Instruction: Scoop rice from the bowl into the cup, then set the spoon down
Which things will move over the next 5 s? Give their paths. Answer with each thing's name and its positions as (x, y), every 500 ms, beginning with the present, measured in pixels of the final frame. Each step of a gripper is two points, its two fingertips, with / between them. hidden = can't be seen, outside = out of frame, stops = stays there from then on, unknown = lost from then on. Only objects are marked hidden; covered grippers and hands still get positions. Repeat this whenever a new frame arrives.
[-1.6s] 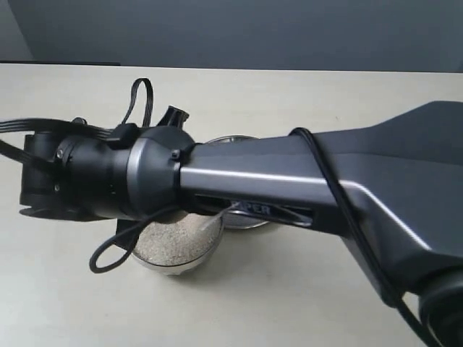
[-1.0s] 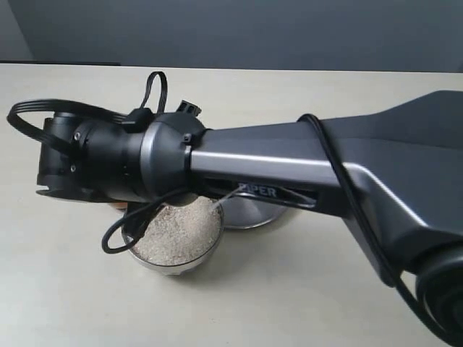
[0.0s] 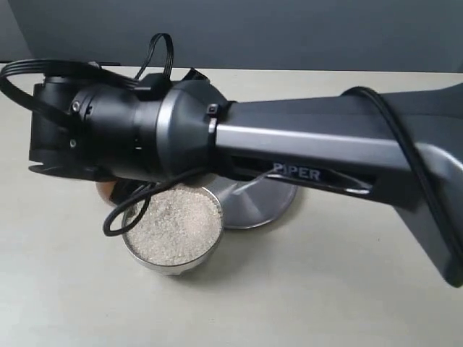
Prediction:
red wooden spoon: hidden hidden (153, 183) (135, 162) (128, 174) (127, 178) (126, 177) (173, 140) (217, 139) (242, 160) (236, 168)
robot's right gripper: (179, 153)/(187, 141) (217, 193)/(223, 181) (202, 201)/(209, 189) (187, 187)/(194, 175) (181, 192)/(188, 180) (173, 186)/(176, 173) (182, 188)/(186, 175) (194, 171)/(202, 160) (225, 155)/(237, 147) (254, 193)/(265, 186) (238, 204)/(249, 198)

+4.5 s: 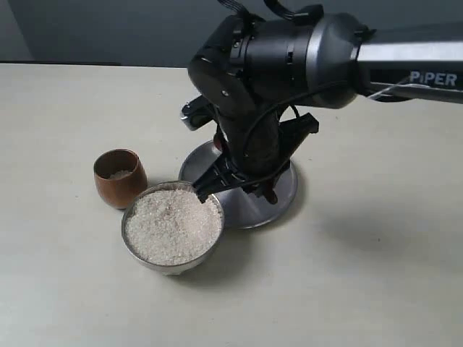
red wooden spoon: (242, 160) (236, 168) (231, 177) (232, 181) stops
robot's right gripper: (254, 193)/(265, 186) (238, 204)/(249, 198) (241, 207)/(254, 199) (263, 170)/(281, 159) (344, 118)/(344, 118) outside outside outside outside outside outside

